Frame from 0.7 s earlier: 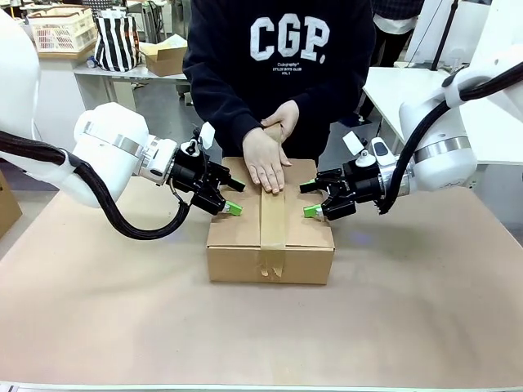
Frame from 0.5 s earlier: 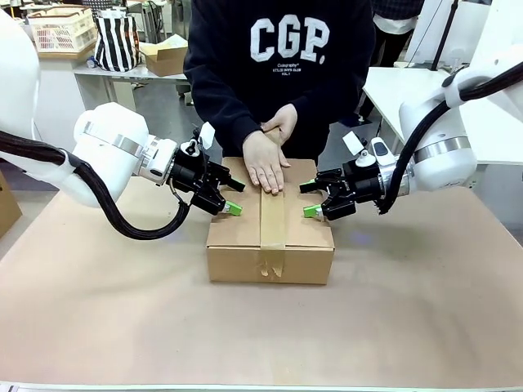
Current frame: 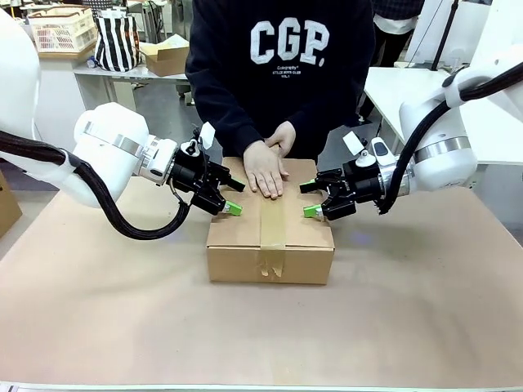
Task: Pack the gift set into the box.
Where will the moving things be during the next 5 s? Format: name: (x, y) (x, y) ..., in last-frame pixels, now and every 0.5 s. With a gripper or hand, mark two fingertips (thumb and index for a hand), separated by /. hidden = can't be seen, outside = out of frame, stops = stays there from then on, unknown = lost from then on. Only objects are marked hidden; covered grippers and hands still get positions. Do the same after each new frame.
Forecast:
hand on the left: (288, 175)/(280, 194) (278, 161)/(276, 179) (270, 157)/(275, 173) (268, 159)/(275, 174) (260, 157)/(262, 171) (251, 156)/(250, 169) outside outside outside outside outside
hand on the right: (265, 144)/(275, 158) (267, 149)/(277, 161) (266, 153)/(277, 163) (265, 153)/(276, 164) (286, 154)/(294, 167) (307, 156)/(313, 169) (316, 161)/(321, 172) (321, 166)/(327, 174) outside outside outside

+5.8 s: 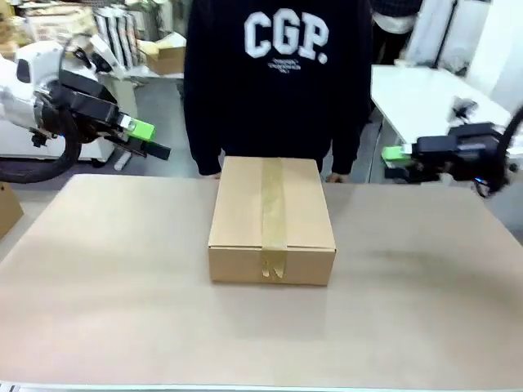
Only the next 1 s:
robot's left gripper: (152, 137)/(169, 154) (68, 153)/(83, 185) (28, 141)/(46, 174)
robot's right gripper: (381, 174)/(383, 154) (466, 160)/(476, 125) (488, 170)/(511, 134)

